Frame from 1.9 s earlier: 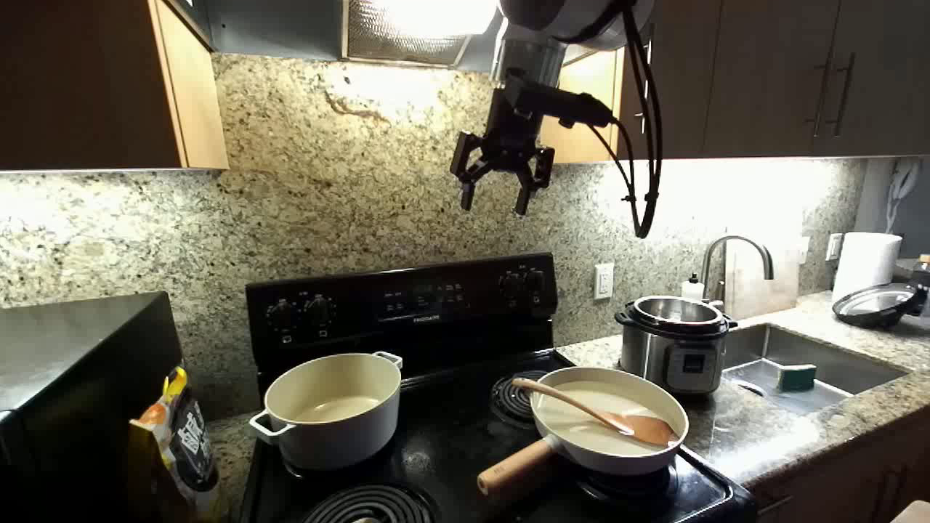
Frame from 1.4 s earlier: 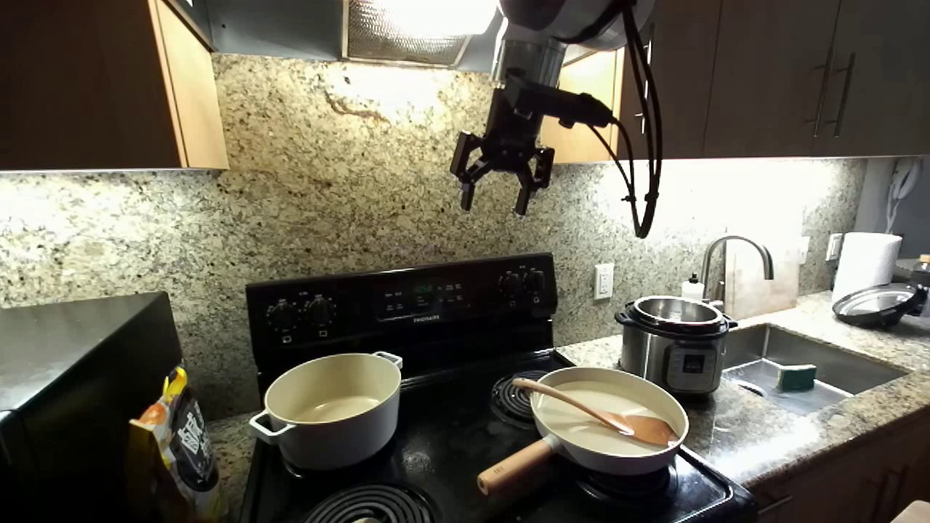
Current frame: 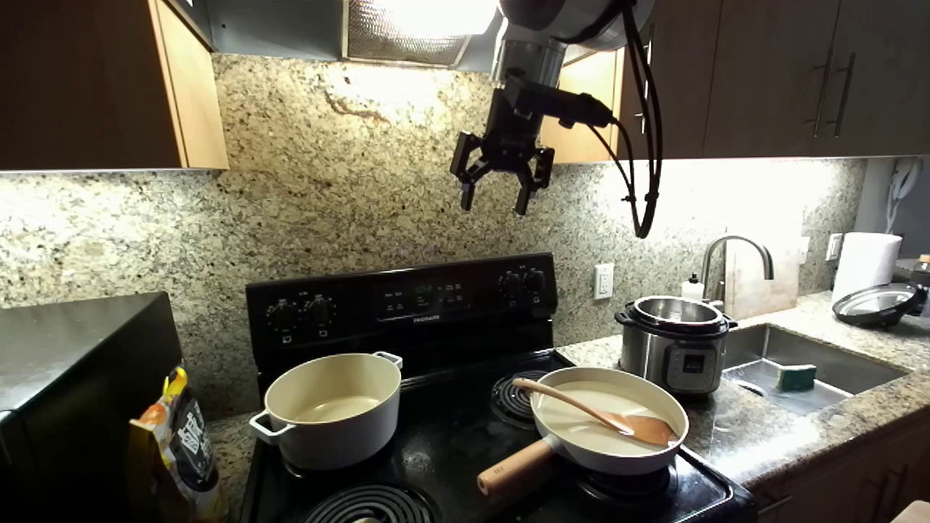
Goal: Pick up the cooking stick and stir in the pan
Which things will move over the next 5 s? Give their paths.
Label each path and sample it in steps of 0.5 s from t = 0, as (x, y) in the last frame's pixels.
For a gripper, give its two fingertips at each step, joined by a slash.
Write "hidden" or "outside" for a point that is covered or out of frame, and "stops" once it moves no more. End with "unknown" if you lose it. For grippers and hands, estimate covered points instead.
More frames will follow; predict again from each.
gripper: (518, 214)/(468, 210) (518, 214)/(468, 210) (537, 230)/(491, 236) (550, 277)/(517, 292) (546, 275)/(514, 290) (546, 275)/(514, 290) (545, 286)/(515, 299) (543, 292)/(515, 306) (541, 293)/(514, 307) (535, 306)/(516, 325) (532, 328)/(523, 348)

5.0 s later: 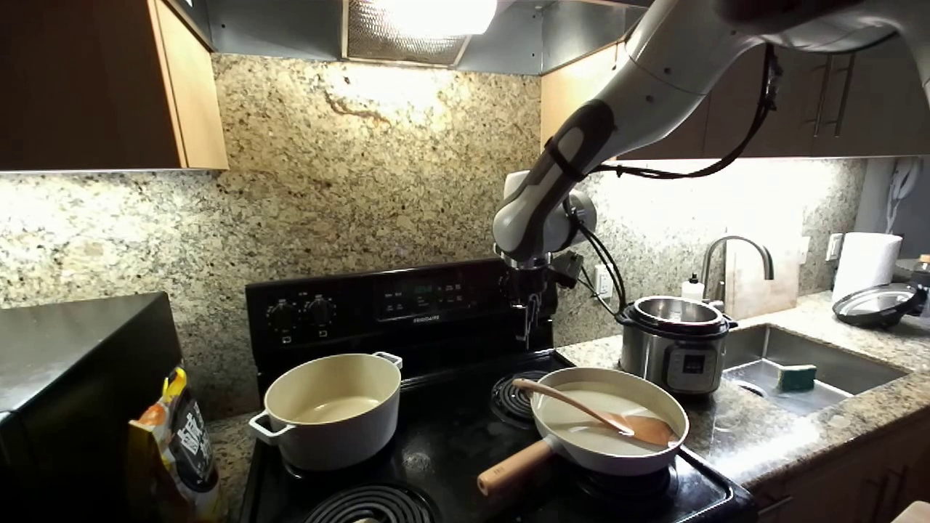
gripper: (532, 328)/(523, 348) (528, 327)/(519, 347) (504, 336)/(494, 356) (505, 370)/(495, 390) (513, 374)/(503, 393) (515, 373)/(505, 393) (520, 376)/(509, 395) (531, 380)/(519, 398) (527, 366)/(517, 383) (518, 370)/(510, 385) (522, 373)/(514, 389)

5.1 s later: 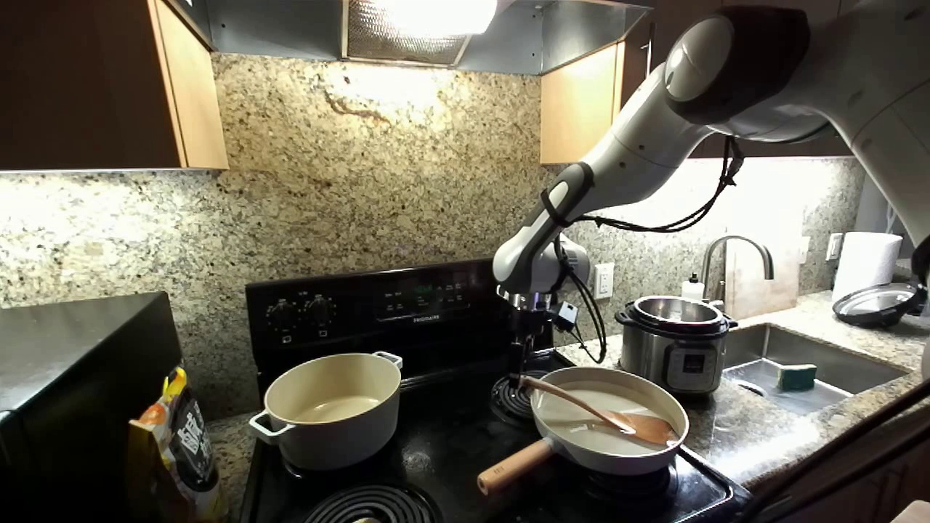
wooden cooking spoon: (604, 415) (604, 415) (604, 415) (603, 414) (603, 413) (604, 414) (604, 414) (604, 414) (600, 411) (582, 404) (559, 398)
gripper: (522, 372)/(514, 388) (523, 380)/(518, 391) (517, 390)/(515, 393) (512, 388)/(511, 390) (518, 375)/(514, 384) (526, 369)/(520, 385) (529, 371)/(522, 386) (528, 378)/(524, 386) (522, 377)/(520, 382) (504, 367)/(502, 372) (483, 357)/(480, 362)

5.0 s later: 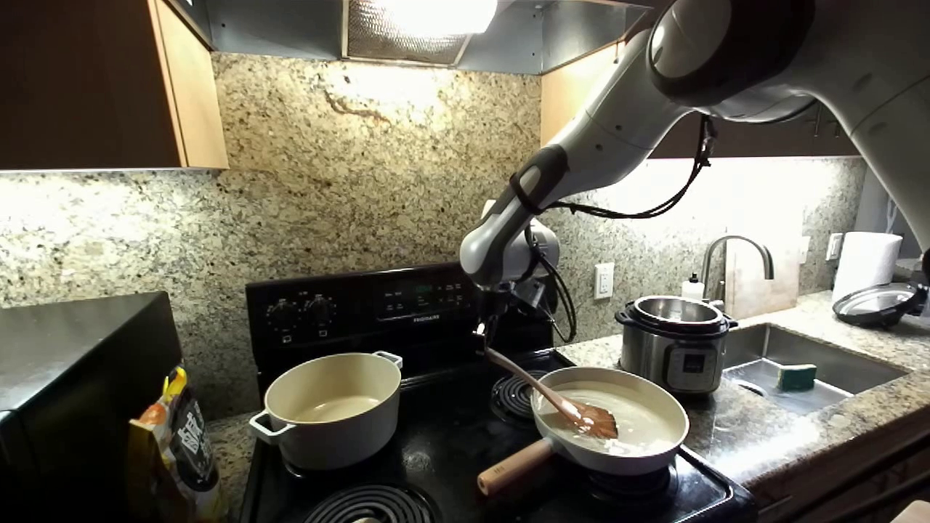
wooden cooking spoon: (559, 398) (562, 382) (575, 382) (575, 395) (564, 399) (555, 385) (559, 376) (567, 379) stops
gripper: (483, 357)/(480, 362) (493, 338)/(491, 343) (505, 342)/(503, 347) (503, 370)/(500, 375) (481, 371)/(479, 376) (471, 358)/(469, 363) (482, 349)/(480, 355) (481, 360)/(478, 366) (484, 365)/(482, 371) (493, 345)/(490, 352) (483, 336)/(480, 343)

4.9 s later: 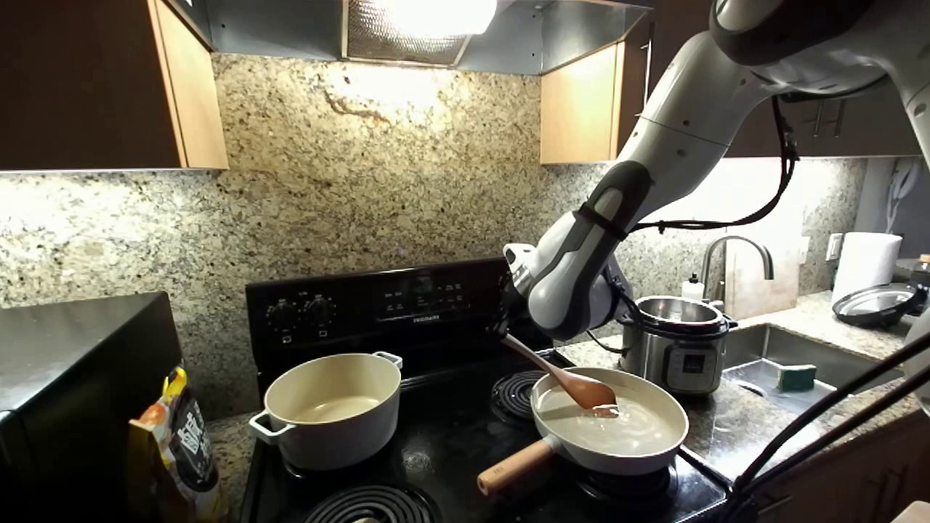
wooden cooking spoon: (565, 378) (559, 397) (565, 415) (582, 429) (584, 429) (582, 426) (589, 427) (592, 424) (594, 421) stops
gripper: (488, 332)/(484, 339) (468, 355)/(466, 362) (464, 378)/(462, 386) (480, 401)/(477, 409) (484, 393)/(482, 401) (485, 381)/(482, 389) (483, 370)/(480, 379) (485, 380)/(484, 386) (490, 381)/(482, 403) (540, 343)/(527, 366) (547, 335)/(534, 356)

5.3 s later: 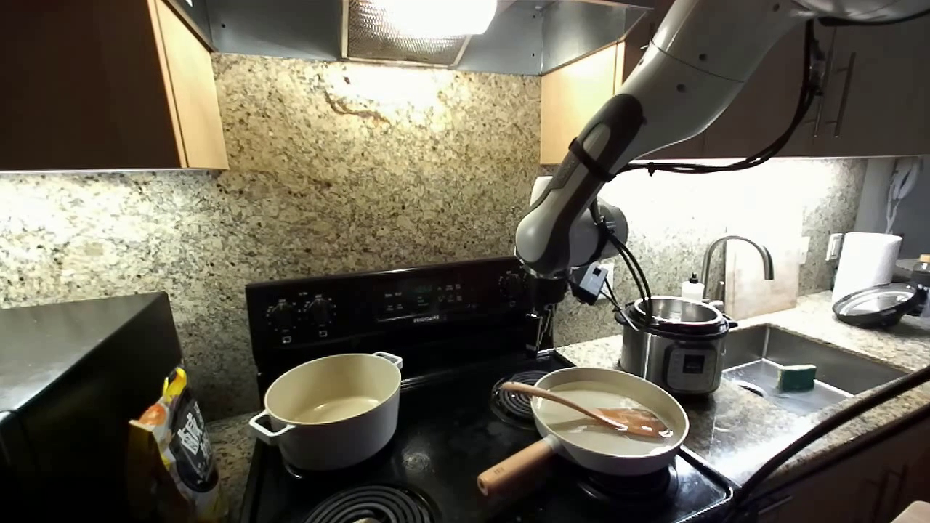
wooden cooking spoon: (594, 414) (593, 411) (591, 409) (591, 408) (591, 407) (591, 406) (593, 402) (594, 397) (580, 392) (560, 397) (549, 402)
gripper: (544, 337)/(532, 358) (520, 351)/(507, 372) (512, 365)/(501, 384) (509, 373)/(500, 393) (510, 380)/(502, 397) (512, 391)/(509, 399) (515, 389)/(513, 395) (513, 375)/(511, 381) (497, 368)/(495, 374) (474, 368)/(472, 375) (462, 388)/(460, 395)

